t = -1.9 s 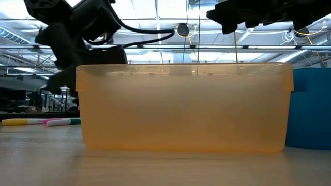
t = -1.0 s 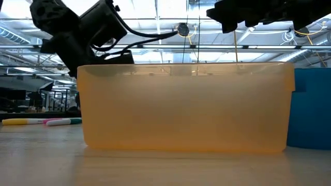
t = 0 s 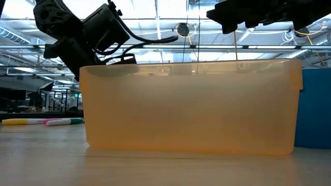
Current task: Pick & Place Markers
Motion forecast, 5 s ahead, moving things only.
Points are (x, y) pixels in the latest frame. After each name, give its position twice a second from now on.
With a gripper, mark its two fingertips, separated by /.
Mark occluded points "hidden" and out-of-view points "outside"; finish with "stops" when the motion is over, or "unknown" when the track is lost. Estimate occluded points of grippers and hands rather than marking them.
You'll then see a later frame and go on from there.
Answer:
translucent orange plastic bin: (191, 106) (195, 106) (198, 104) (201, 102) (196, 100) stops
robot's left gripper: (128, 128)/(128, 128) (138, 125)/(138, 125) (117, 136)/(117, 136) (99, 144)/(99, 144) (74, 147)/(73, 147) (24, 144)/(23, 143) (87, 94)/(87, 94) (103, 110)/(103, 110) (122, 104)/(122, 104) (126, 101)/(126, 101) (119, 106)/(119, 106)

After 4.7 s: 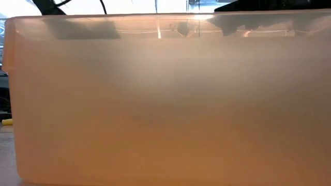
robot's left gripper: (120, 106)/(120, 106) (125, 102)/(125, 102) (133, 93)/(133, 93) (132, 85)/(132, 85) (97, 104)/(97, 104) (122, 101)/(122, 101) (125, 104)/(125, 104) (135, 109)/(135, 109) (132, 72)/(132, 72) (124, 29)/(124, 29) (95, 75)/(95, 75)
robot's right gripper: (210, 22)/(204, 27) (210, 23)/(204, 27) (210, 22)/(204, 26) (210, 24)/(205, 28) (210, 21)/(204, 26) (210, 22)/(204, 26) (210, 22)/(204, 26) (210, 22)/(204, 26) (210, 22)/(204, 26) (230, 21)/(221, 29) (221, 30)/(215, 34)

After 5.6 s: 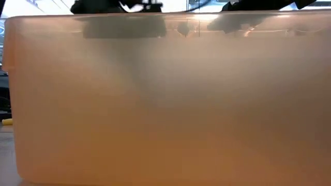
translucent orange plastic bin: (194, 99) (192, 102) (189, 106) stops
white marker with black cap: hidden hidden (58, 139) (58, 139) (58, 139) (58, 139) (58, 139) (58, 139) (58, 139) (64, 138) (72, 138)
robot's left gripper: (153, 94)/(153, 94) (159, 109)/(159, 109) (175, 98)/(175, 98) (168, 78)/(168, 78) (57, 79)/(54, 79) (76, 91)/(63, 94) (66, 101)/(46, 103) (96, 105)/(84, 109) (81, 106)/(64, 111) (79, 121)/(60, 126) (77, 138)/(58, 141)
robot's right gripper: (211, 34)/(207, 37) (211, 35)/(207, 38) (211, 35)/(207, 38) (211, 35)/(207, 38) (211, 35)/(207, 37) (210, 32)/(205, 34) (209, 31)/(205, 34) (205, 32)/(201, 34) stops

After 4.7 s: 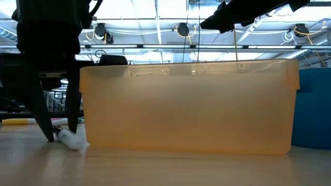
white marker with black cap: (67, 138) (75, 138) (98, 78) (122, 29) (146, 15) (159, 12) (160, 15) (161, 23) (180, 36) (254, 45) hidden
robot's left gripper: (72, 135)/(51, 139) (64, 144)/(48, 145) (32, 110)/(25, 110) (125, 20)/(124, 19) (155, 10)/(154, 10) (158, 19)/(157, 18) (158, 22)/(157, 21) (158, 27)/(157, 26) (156, 33)/(158, 30) (130, 53)/(135, 54) (129, 56)/(133, 58)
robot's right gripper: (203, 32)/(200, 35) (203, 32)/(200, 35) (203, 32)/(200, 34) (189, 27)/(187, 30) (166, 21)/(165, 23) (162, 2)/(160, 8) (159, 7)/(157, 11) (158, 11)/(158, 11) (169, 26)/(169, 26) (247, 47)/(246, 47) (260, 63)/(253, 68)

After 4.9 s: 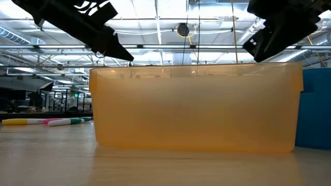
white marker with yellow cap: (29, 121) (29, 121) (29, 121) (30, 122) (30, 122) (31, 122) (72, 80) (140, 11) (157, 11) (156, 11) (160, 14)
robot's left gripper: (129, 56)/(133, 58) (119, 70)/(122, 73) (75, 102)/(78, 101) (23, 109)/(28, 111) (13, 122)/(18, 124) (14, 128)/(17, 128) (43, 101)/(43, 101) (136, 22)/(135, 21) (155, 20)/(154, 19) stops
robot's right gripper: (260, 65)/(254, 68) (239, 28)/(229, 36) (225, 27)/(216, 33) (212, 40)/(205, 44) (212, 42)/(205, 46) (211, 41)/(205, 45) (209, 36)/(203, 40) (189, 19)/(185, 23) (164, 9)/(162, 14) (144, 8)/(143, 14) (146, 12)/(146, 13)

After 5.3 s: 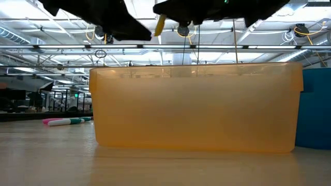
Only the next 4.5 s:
white marker with yellow cap: (163, 17) (243, 15) (280, 44) hidden hidden hidden hidden hidden hidden hidden
white marker with green cap: (74, 120) (74, 120) (74, 120) (74, 120) (74, 120) (74, 120) (74, 120) (74, 120) (74, 120) (110, 64)
robot's left gripper: (151, 36)/(150, 32) (131, 36)/(132, 34) (118, 52)/(118, 51) (118, 52)/(119, 50) (92, 73)/(95, 72) (70, 99)/(76, 100) (69, 115)/(75, 116) (61, 125)/(65, 127) (62, 127)/(62, 127) (110, 72)/(110, 72)
robot's right gripper: (153, 17)/(153, 17) (227, 20)/(227, 20) (273, 63)/(272, 64) (264, 57)/(250, 65) (230, 4)/(215, 12) (215, 21)/(204, 27) (214, 22)/(204, 29) (214, 22)/(203, 29) (214, 22)/(203, 29) (208, 21)/(199, 27)

